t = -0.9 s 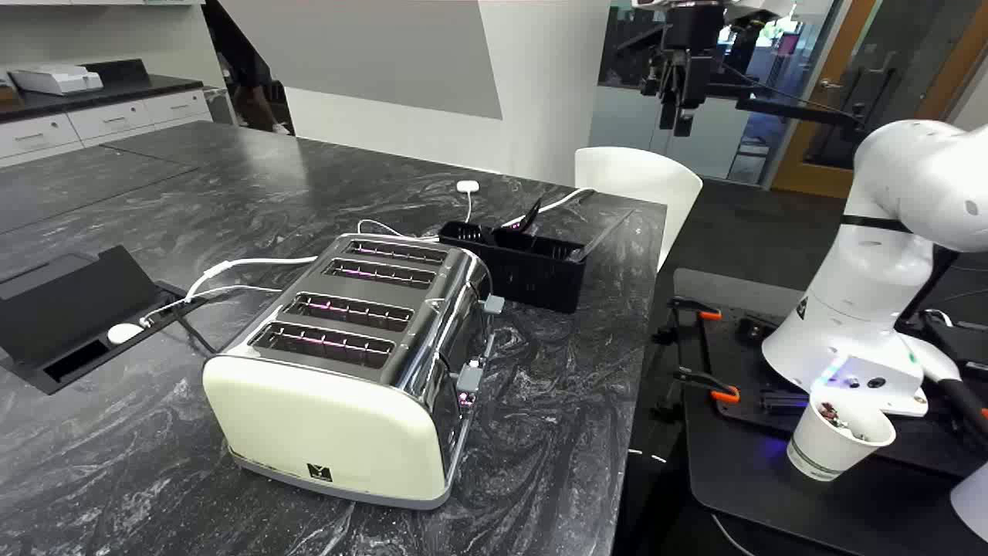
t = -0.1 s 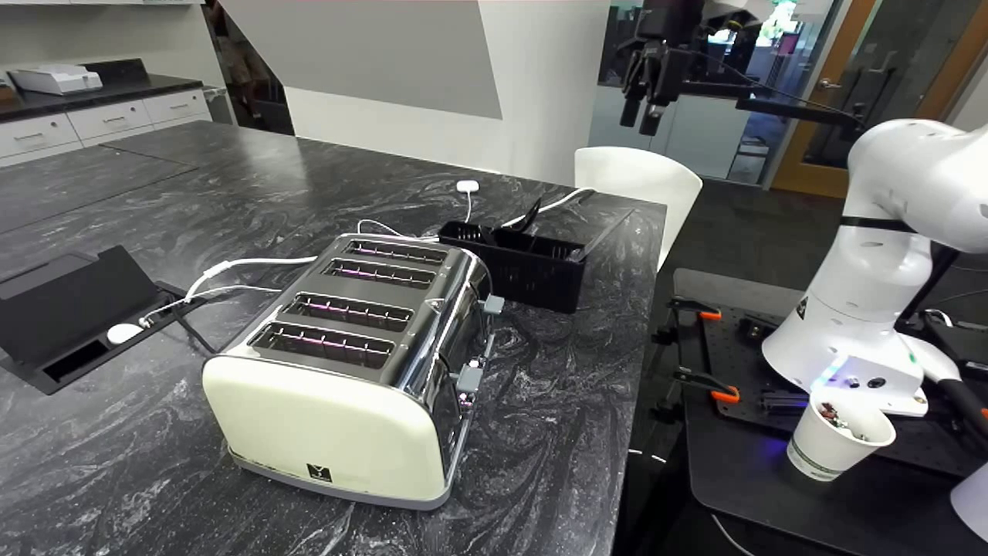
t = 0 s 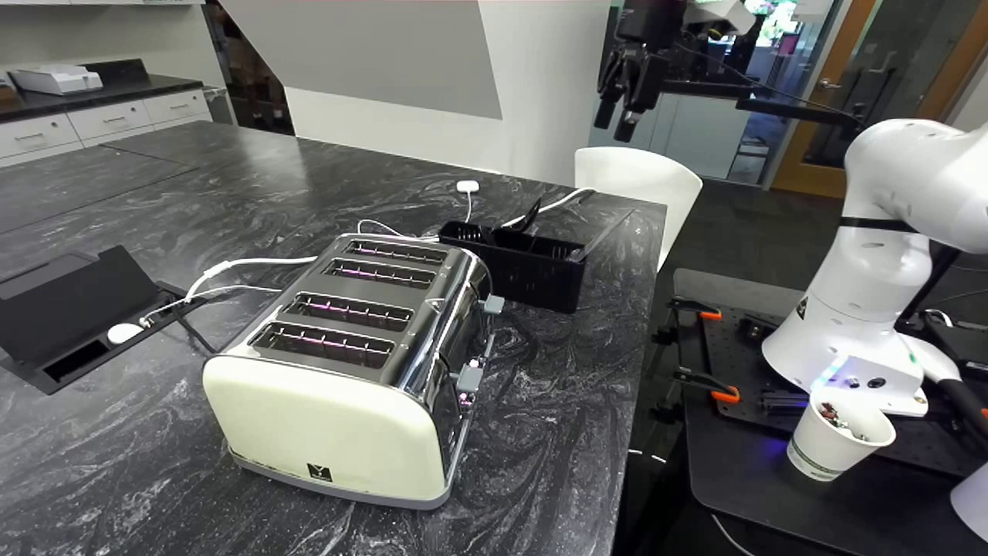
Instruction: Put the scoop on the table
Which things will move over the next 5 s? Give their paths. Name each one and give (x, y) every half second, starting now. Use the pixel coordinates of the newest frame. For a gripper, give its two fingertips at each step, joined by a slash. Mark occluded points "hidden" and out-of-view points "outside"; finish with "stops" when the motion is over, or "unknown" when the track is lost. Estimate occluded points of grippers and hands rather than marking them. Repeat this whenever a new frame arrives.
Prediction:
metal scoop with black handle: (514, 247) (514, 247) (514, 247) (514, 247) (514, 247) (510, 229) (500, 190) (491, 151) (519, 145) (556, 146) (589, 174)
gripper: (598, 128)/(618, 140) (533, 161)/(551, 185) (510, 192)/(527, 219) (493, 209)/(509, 237) (482, 219)/(491, 240) (477, 228)/(479, 234) (475, 217)/(476, 220) (469, 135)/(470, 137) (487, 49)/(487, 50) (527, 97)/(527, 99) (569, 161)/(570, 163)

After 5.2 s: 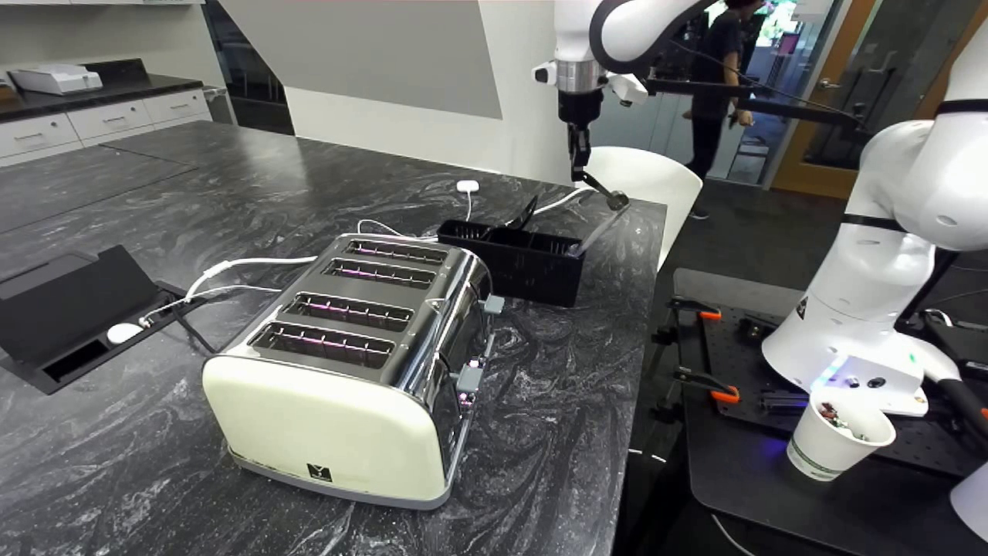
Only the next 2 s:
metal scoop with black handle: (602, 190) (605, 225) (605, 235) stops
gripper: (576, 178)/(576, 180) (580, 215)/(580, 217) (574, 229)/(575, 232) (560, 212)/(564, 226) (569, 154)/(575, 169)

